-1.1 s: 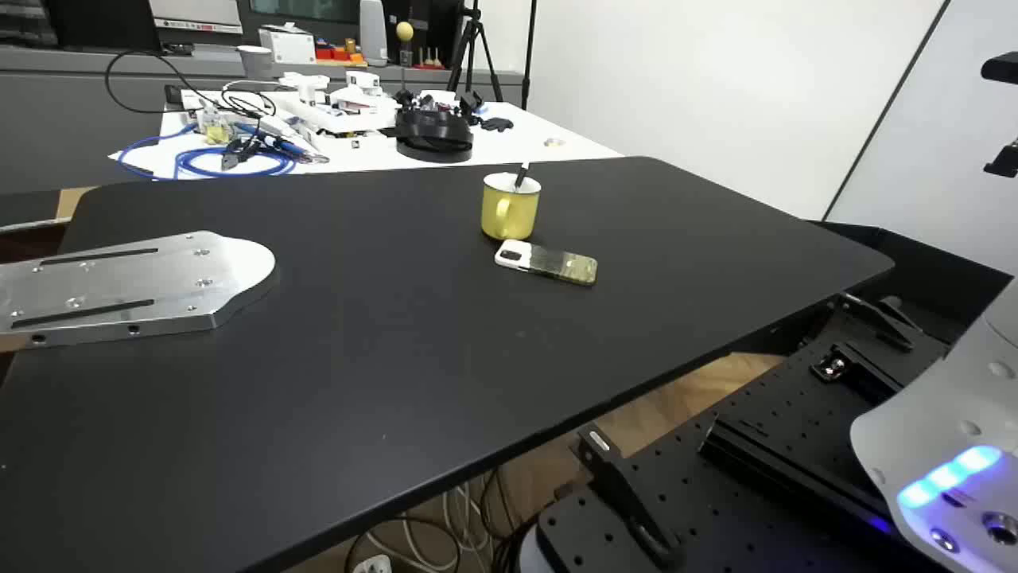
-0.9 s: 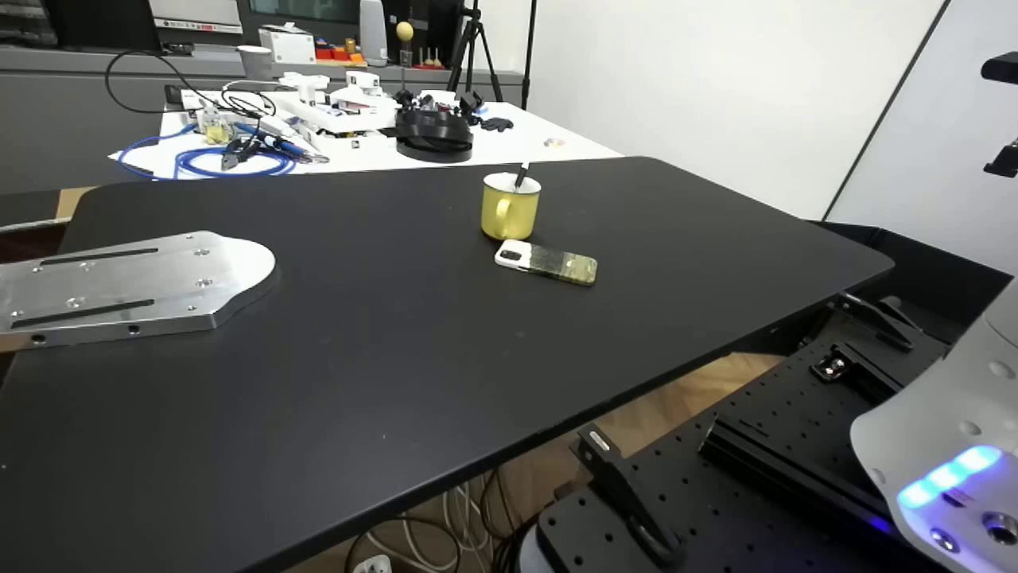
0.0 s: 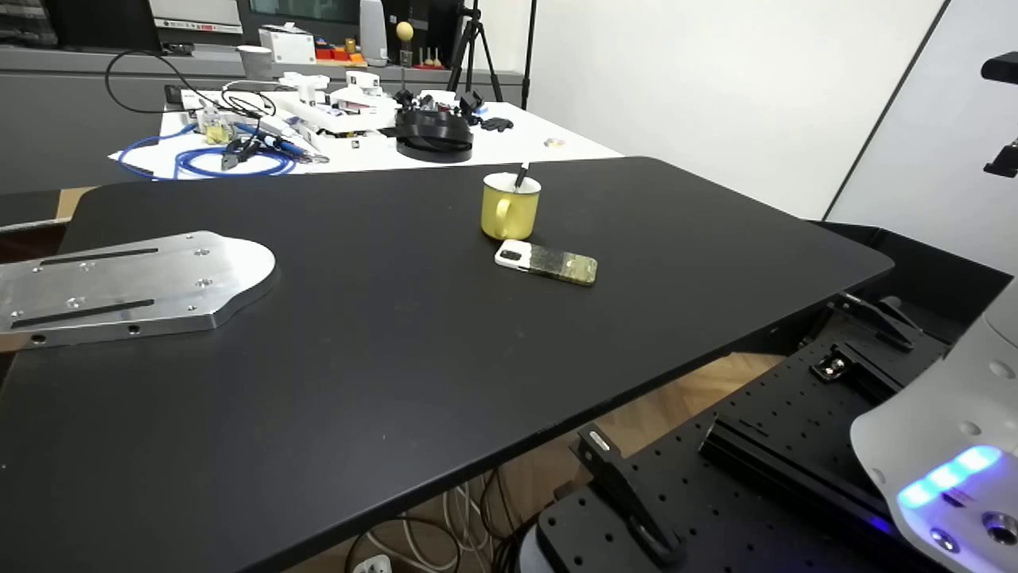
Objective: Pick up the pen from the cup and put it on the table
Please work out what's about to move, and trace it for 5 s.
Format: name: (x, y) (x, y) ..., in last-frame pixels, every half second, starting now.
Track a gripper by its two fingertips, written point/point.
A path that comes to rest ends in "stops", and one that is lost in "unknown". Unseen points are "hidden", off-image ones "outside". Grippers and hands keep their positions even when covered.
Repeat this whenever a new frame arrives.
gripper: outside outside outside (618, 10)/(563, 2) (573, 59)/(522, 45) (563, 60)/(513, 45) (570, 114)/(521, 102) (567, 160)/(519, 149) (557, 168)/(509, 157) (551, 173)/(517, 165) (537, 173)/(528, 171)

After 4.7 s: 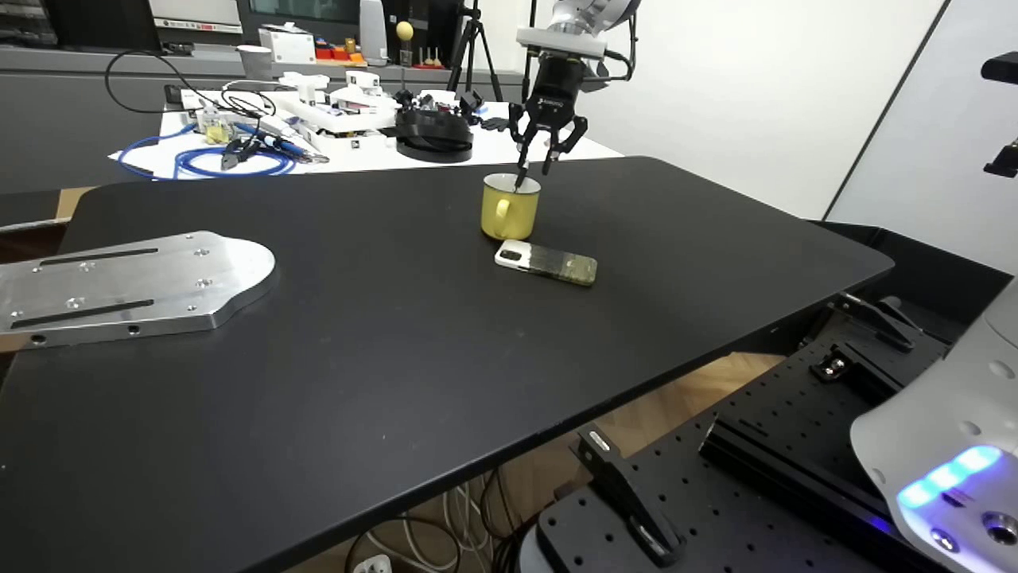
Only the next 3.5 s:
black and white pen: (515, 194) (519, 190) (509, 152) (499, 117) (492, 146) (489, 173) (491, 192) (490, 191)
gripper: (544, 174)/(521, 168) (535, 172)/(529, 171) (522, 132)/(516, 130) (520, 84)/(515, 82) (510, 116)/(506, 113) (509, 170)/(506, 167) (508, 161)/(494, 150) (512, 120)/(479, 96)

